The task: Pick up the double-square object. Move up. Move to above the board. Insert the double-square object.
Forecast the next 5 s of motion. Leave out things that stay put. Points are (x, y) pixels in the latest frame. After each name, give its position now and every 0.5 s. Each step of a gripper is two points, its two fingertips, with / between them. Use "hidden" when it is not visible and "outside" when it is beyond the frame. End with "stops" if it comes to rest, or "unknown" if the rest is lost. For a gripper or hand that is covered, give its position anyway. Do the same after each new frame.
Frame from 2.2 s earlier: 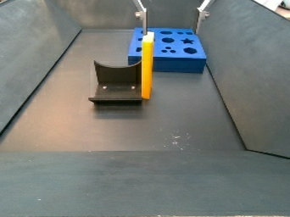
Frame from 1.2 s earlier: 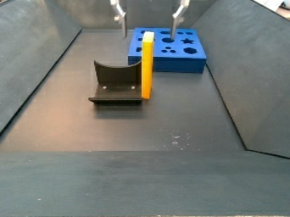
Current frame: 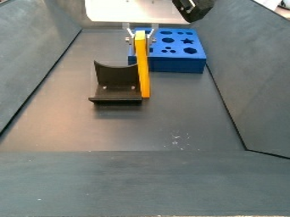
yellow double-square object: (143, 64) (144, 63) (141, 60) (141, 42) (138, 24) (137, 11) (136, 5) (148, 2) (155, 0) hidden (155, 0)
gripper: (132, 53)/(149, 54) (135, 54)/(151, 54) (133, 49)/(150, 50) (132, 27)/(150, 28) (130, 0)/(149, 2) outside outside outside outside outside outside

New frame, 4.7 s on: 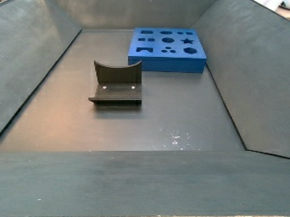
yellow double-square object: hidden (155, 0) (155, 2) (152, 2) (152, 3) (152, 4) (148, 6) (149, 9) (145, 13) (145, 14) (146, 19)
gripper: outside outside outside outside outside outside outside outside outside/(143, 1) outside/(143, 3) (144, 7)/(144, 10)

